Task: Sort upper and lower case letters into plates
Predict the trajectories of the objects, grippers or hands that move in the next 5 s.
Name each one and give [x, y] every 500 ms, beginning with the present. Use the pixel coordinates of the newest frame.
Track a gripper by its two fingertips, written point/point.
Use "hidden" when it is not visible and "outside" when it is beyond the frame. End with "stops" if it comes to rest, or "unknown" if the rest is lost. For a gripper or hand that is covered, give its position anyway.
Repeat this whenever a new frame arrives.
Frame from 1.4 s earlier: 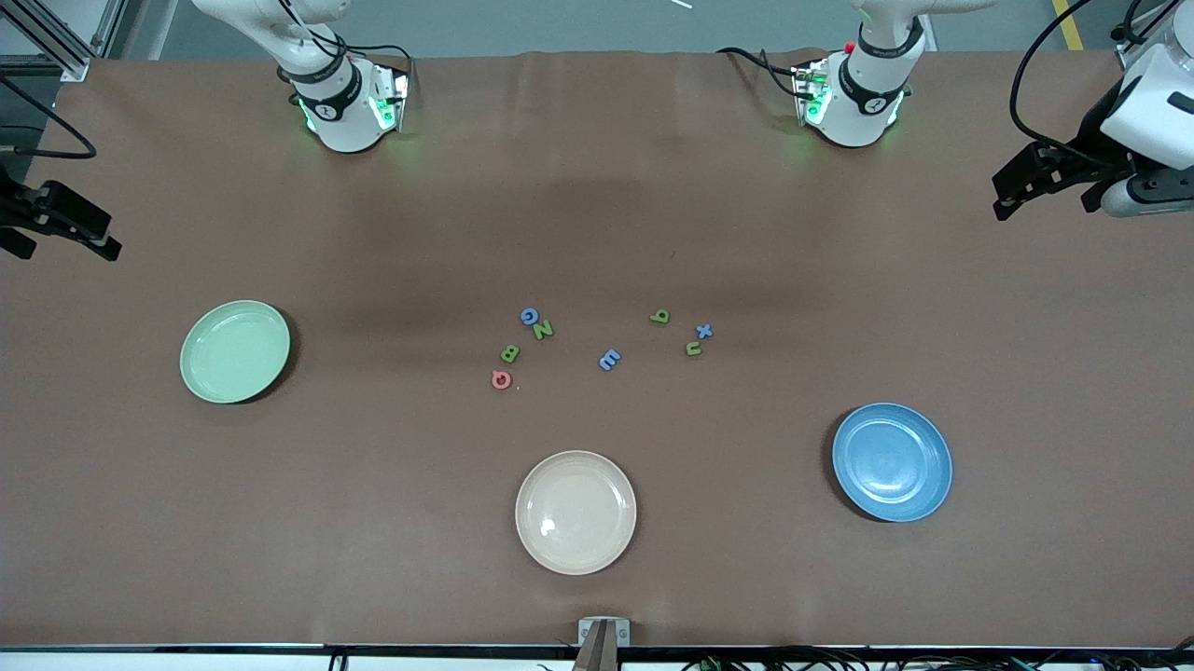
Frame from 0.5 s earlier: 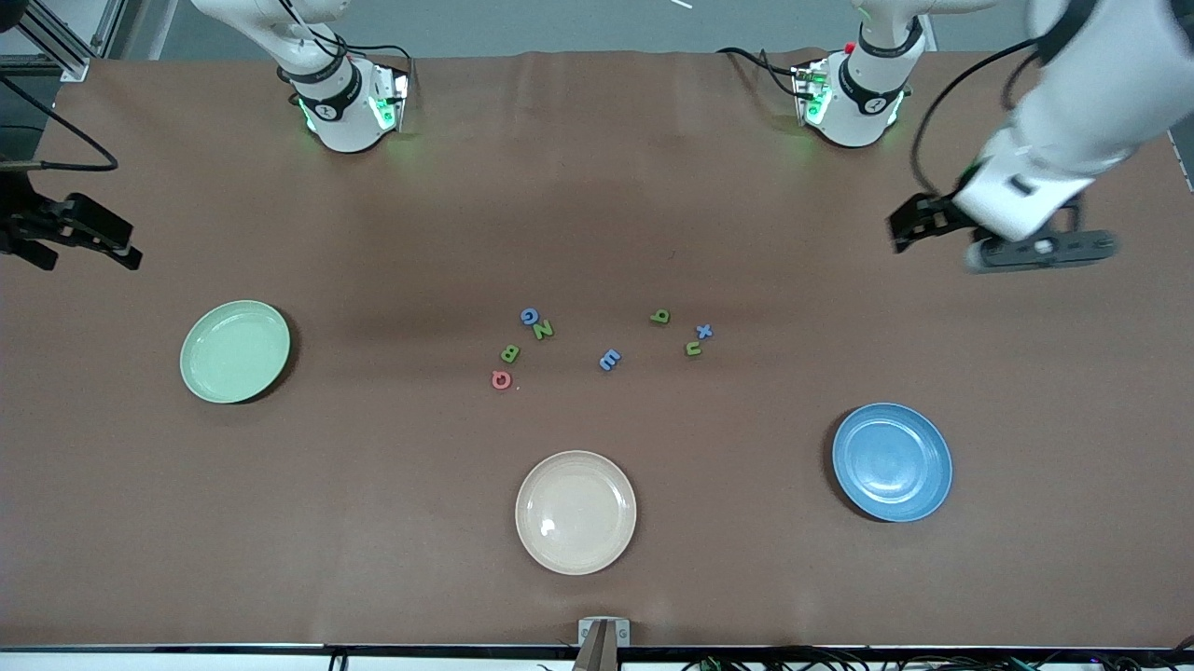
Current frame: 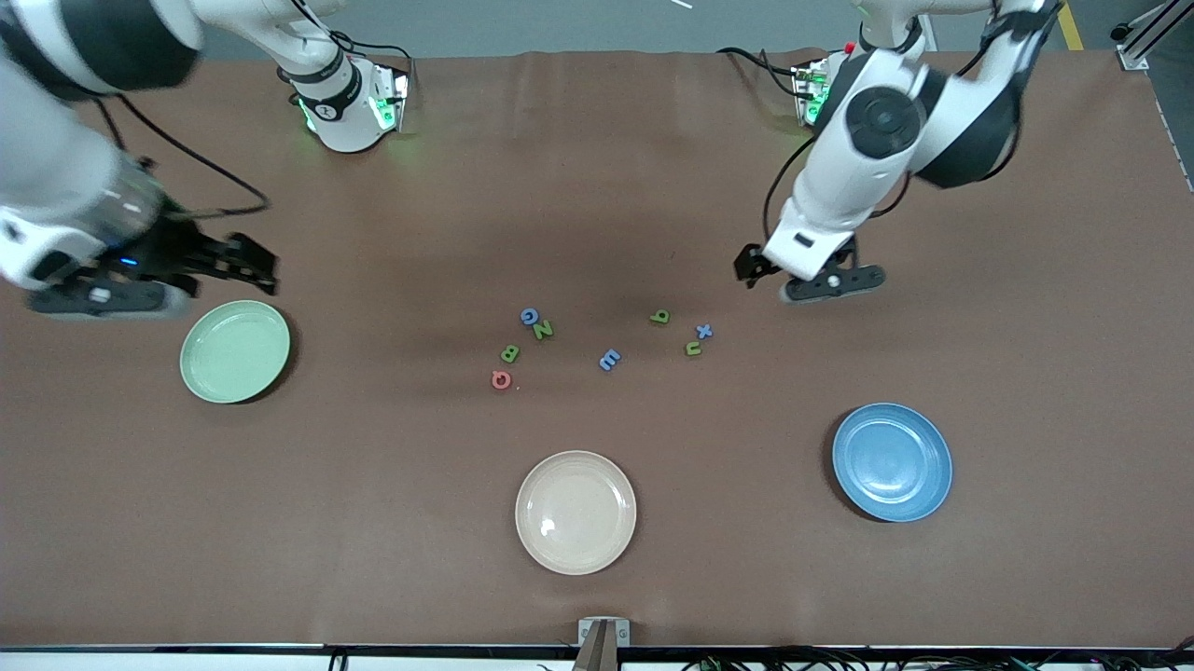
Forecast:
blue letter x: [703, 332] hidden hidden hidden hidden hidden hidden hidden [895, 440] stops
robot's left gripper: [751, 284]/[807, 274] [695, 315]/[740, 304] [688, 319]/[724, 310] [688, 328]/[720, 320] [692, 333]/[719, 326] [723, 354]/[736, 350] [846, 399]/[859, 394] [906, 435]/[924, 428] [838, 434]/[884, 416] [719, 387]/[761, 367] [676, 354]/[713, 339]
robot's right gripper: [201, 291]/[273, 288] [348, 337]/[412, 331] [437, 338]/[496, 333] [484, 352]/[535, 351] [475, 373]/[523, 374] [473, 379]/[519, 380] [476, 386]/[512, 388] [481, 386]/[512, 388] [483, 384]/[514, 385] stops

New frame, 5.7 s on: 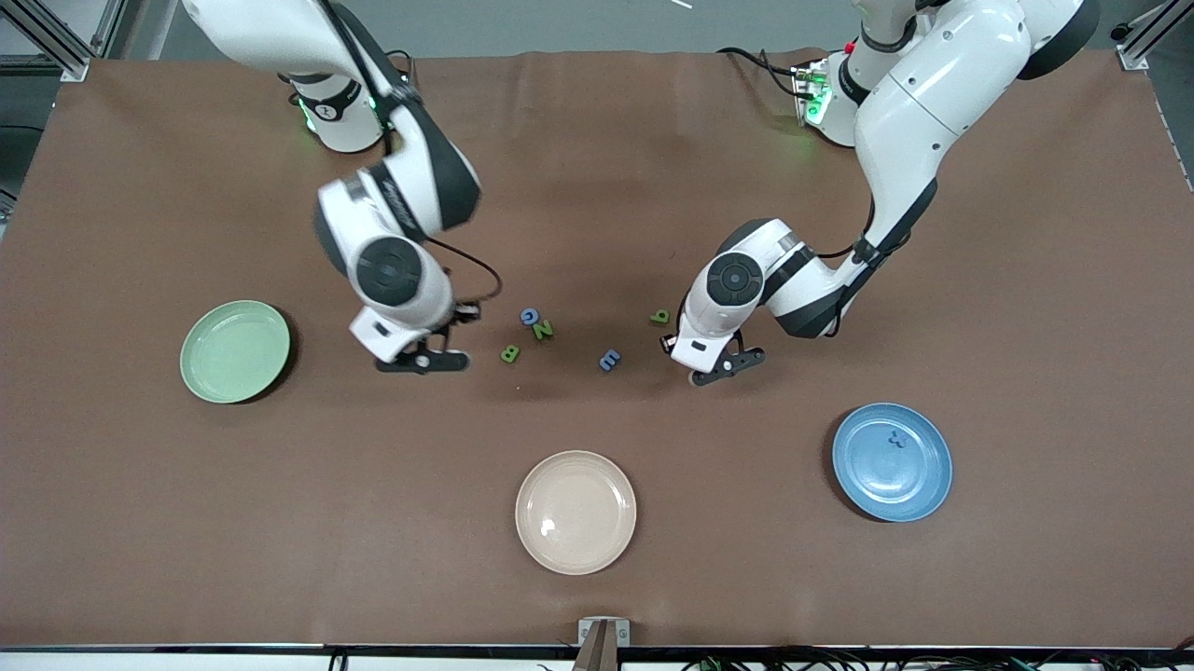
robot's left gripper: [680, 349]/[701, 341] [711, 375]/[724, 369] [832, 437]/[844, 430] [888, 445]/[910, 435] [807, 420]/[853, 399] [708, 359]/[747, 333] [658, 332]/[683, 302] [655, 329]/[671, 304] [663, 337]/[670, 326] [760, 420]/[769, 409] [886, 454]/[897, 445]
robot's right gripper: [428, 318]/[450, 318] [277, 310]/[298, 304] [217, 338]/[235, 330] [235, 347]/[252, 338] [232, 348]/[256, 335] [196, 339]/[241, 320] [321, 299]/[379, 299] [435, 299]/[484, 315] [483, 313]/[523, 338] [487, 328]/[523, 352] [493, 340]/[520, 358]

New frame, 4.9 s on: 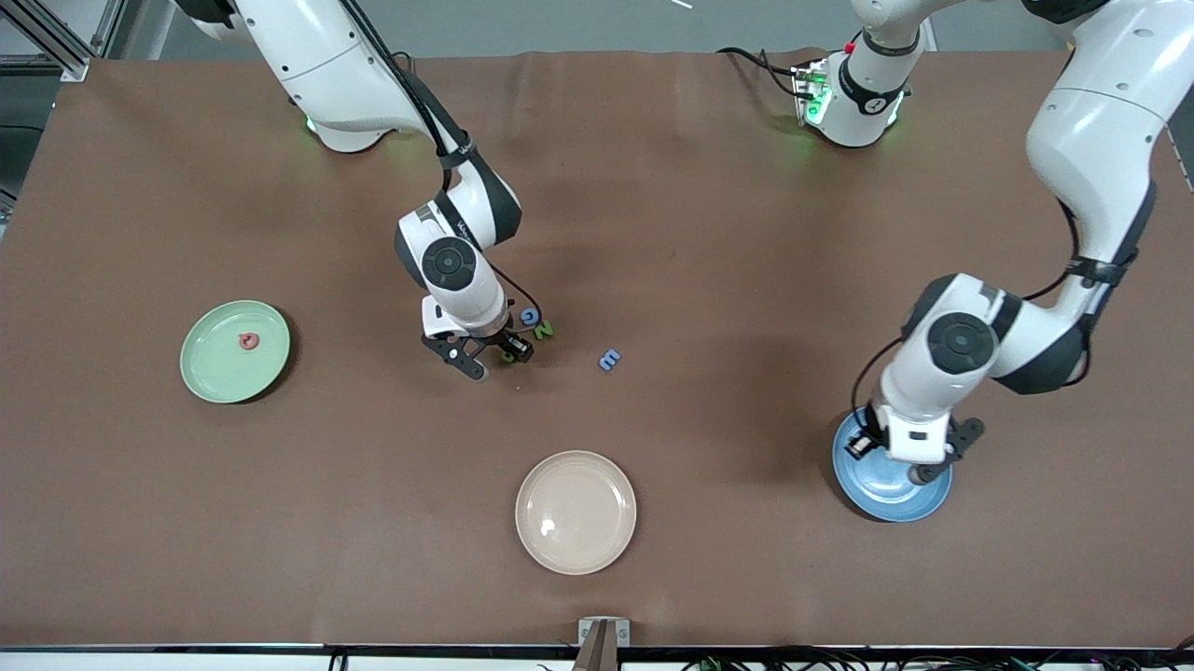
green letter B: [509, 354] [509, 354] [509, 354] [509, 354] hidden hidden hidden hidden [263, 354] stops
robot's left gripper: [865, 452]/[876, 442] [890, 457]/[912, 440] [761, 426]/[802, 398] [640, 371]/[679, 344] [589, 364]/[624, 337] [594, 365]/[626, 339] [600, 364]/[622, 346] [611, 375]/[626, 362] [728, 440]/[744, 424] [871, 453]/[889, 440] [904, 463]/[936, 443]
robot's right gripper: [493, 338]/[521, 357] [496, 343]/[520, 360] [501, 347]/[517, 358] [504, 350]/[515, 357] [487, 336]/[500, 343] [365, 324]/[380, 326] [241, 335]/[255, 332] [251, 355]/[264, 352] [250, 359]/[266, 354] [220, 348]/[268, 337] [332, 288]/[389, 286]

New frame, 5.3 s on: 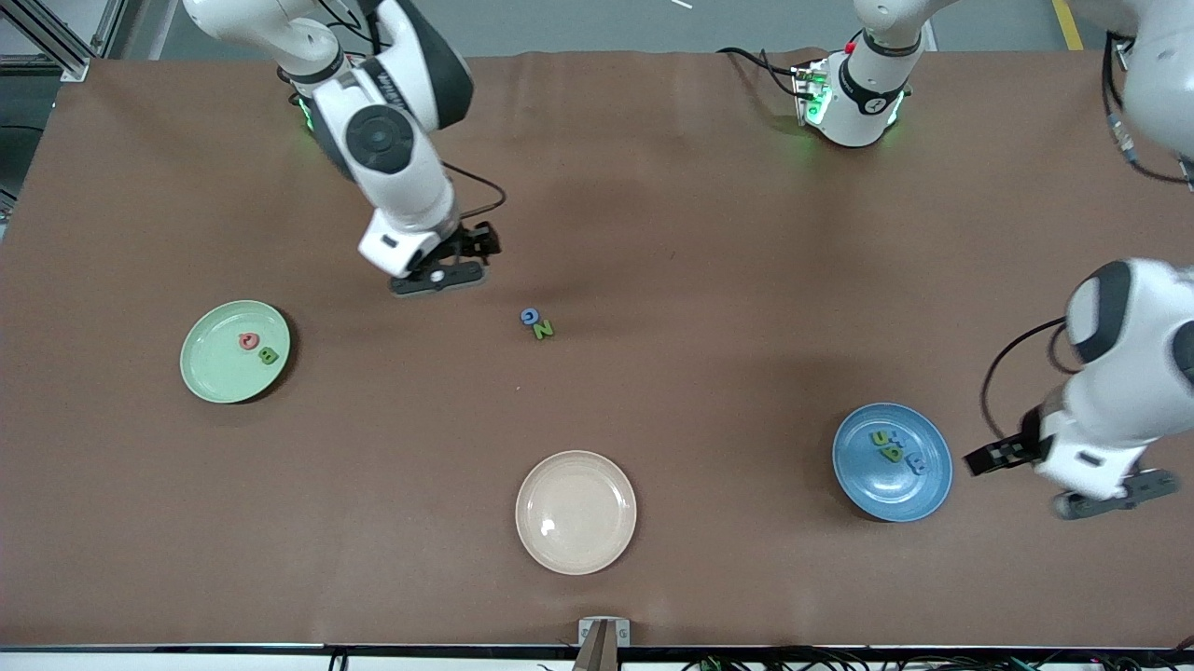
robot's left gripper: [980, 468]/[1038, 450] [1029, 394]/[1104, 379] [1034, 295]/[1121, 289] [1029, 245]/[1111, 237] [1017, 236]/[1097, 229] [1015, 237]/[1095, 230] [1006, 237]/[1087, 232] [1002, 245]/[1083, 240] [987, 247]/[1068, 242] [981, 246]/[1062, 242] [975, 246]/[1056, 243]
robot's right gripper: [431, 271]/[486, 260] [511, 288]/[558, 269] [525, 319]/[568, 297] [525, 332]/[565, 309] [526, 336]/[565, 316] [521, 342]/[558, 323] [528, 342]/[557, 327] [538, 340]/[553, 332] [531, 333]/[546, 325] [434, 305]/[452, 296] [271, 326]/[288, 314]

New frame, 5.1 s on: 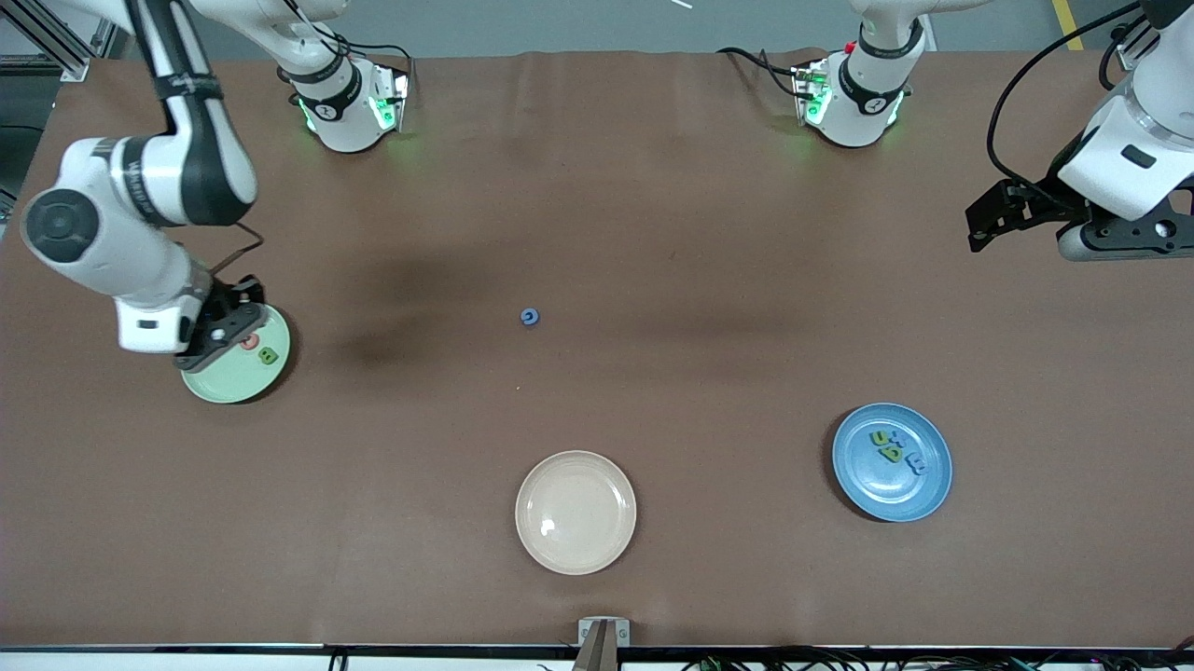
robot's right gripper: [241, 337]/[257, 324] [201, 363]/[215, 351] [208, 366]/[222, 354] [183, 375]/[213, 346] [177, 342]/[220, 308] [318, 300]/[373, 276] [469, 279]/[520, 268] [499, 301]/[545, 294] [507, 310]/[552, 303] [509, 316]/[553, 308] [512, 319]/[545, 313]

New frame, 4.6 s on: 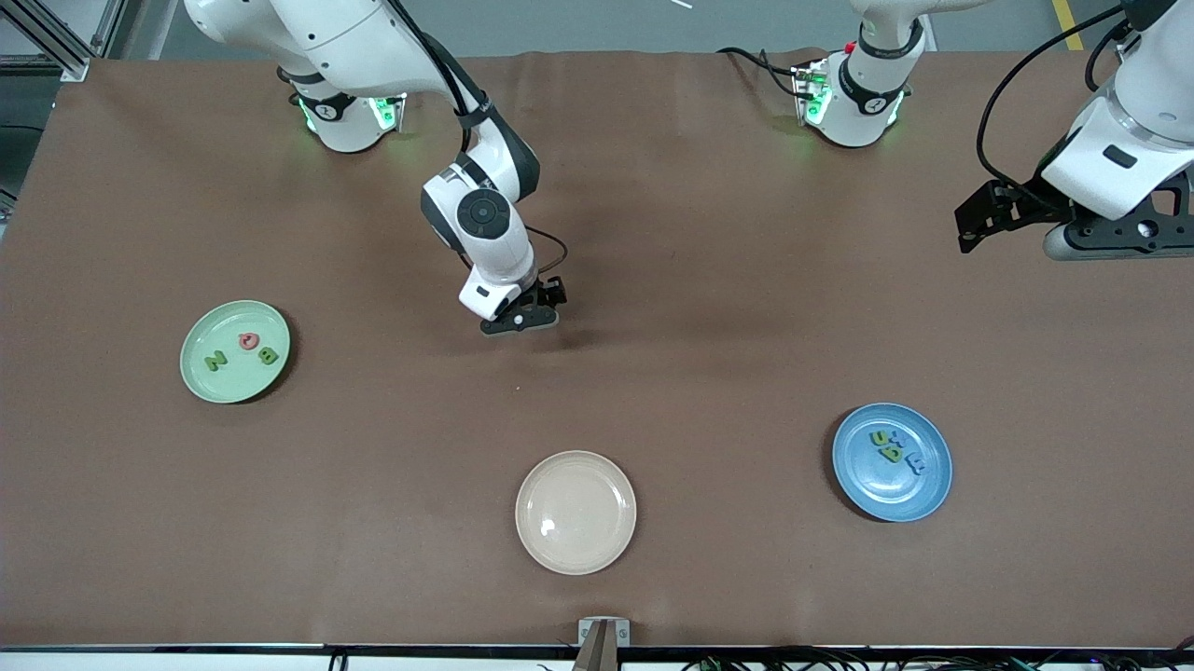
blue letter G: hidden hidden hidden hidden hidden hidden [200, 334] [216, 338] stops
robot's right gripper: [509, 317]/[552, 309] [513, 319]/[545, 313] [518, 321]/[537, 317] [519, 320]/[535, 317] [453, 284]/[472, 283] [268, 300]/[288, 294] [192, 334]/[209, 325] [214, 342]/[229, 334] [201, 347]/[232, 330] [158, 312]/[210, 292] [165, 275]/[224, 263]

